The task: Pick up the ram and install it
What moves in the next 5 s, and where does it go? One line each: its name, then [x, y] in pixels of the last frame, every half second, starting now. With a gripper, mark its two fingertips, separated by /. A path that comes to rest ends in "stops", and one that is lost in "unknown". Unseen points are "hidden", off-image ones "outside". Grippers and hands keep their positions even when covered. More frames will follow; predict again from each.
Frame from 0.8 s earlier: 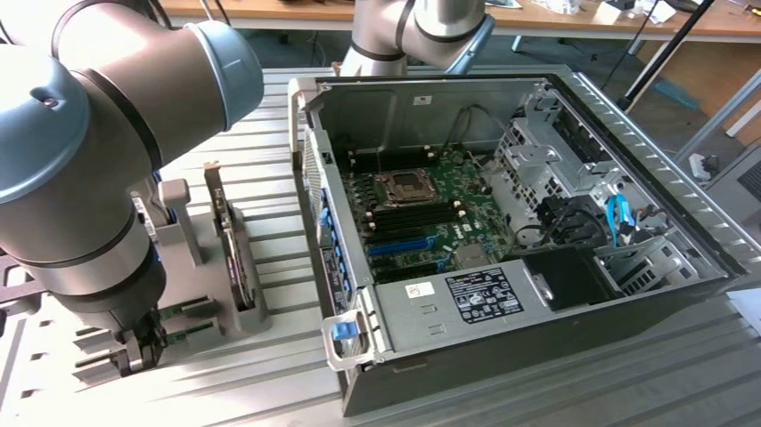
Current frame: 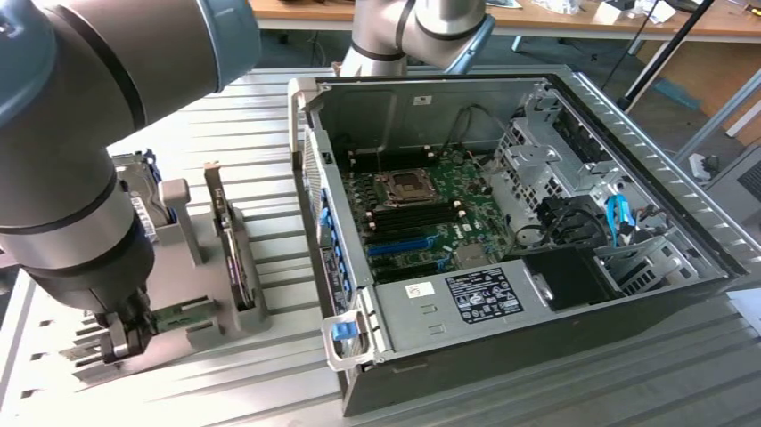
green RAM stick: [137, 331] [128, 323] [119, 316] [110, 308] [99, 298] [87, 283] [76, 268] [65, 254] [84, 248] [110, 245] [135, 241]
gripper: [149, 327]/[149, 330] [141, 318]/[141, 321] [134, 308]/[134, 312] [125, 298]/[125, 301] [115, 286]/[116, 289] [105, 273]/[105, 276] [92, 257]/[92, 260] [79, 240]/[79, 244] [78, 239]/[78, 242] [114, 234]/[114, 238] [149, 230]/[149, 233]

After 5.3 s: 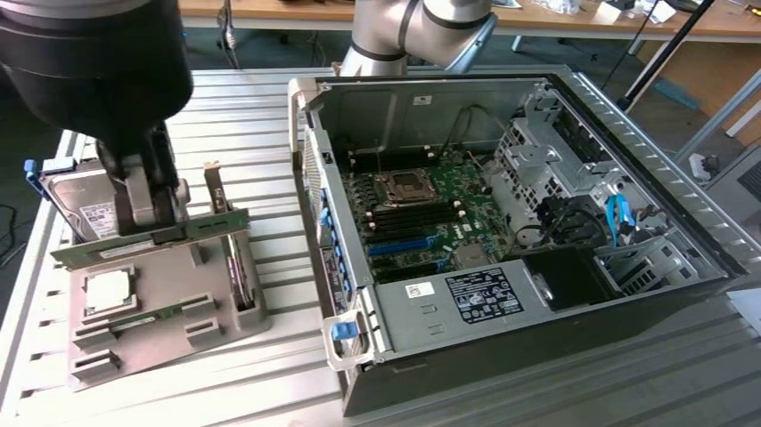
green RAM stick: [151, 238] [182, 235] [214, 232] [245, 228] [277, 225] [307, 221] [336, 217] [363, 214] [389, 210] [414, 207] [439, 203]
gripper: [170, 227]/[170, 230] [202, 223]/[203, 226] [231, 219]/[232, 222] [259, 215]/[260, 219] [289, 212]/[290, 215] [325, 207]/[327, 210] [354, 203]/[355, 206] [378, 200]/[379, 203] [406, 196]/[407, 199] [432, 193]/[434, 196] [456, 190]/[458, 192]

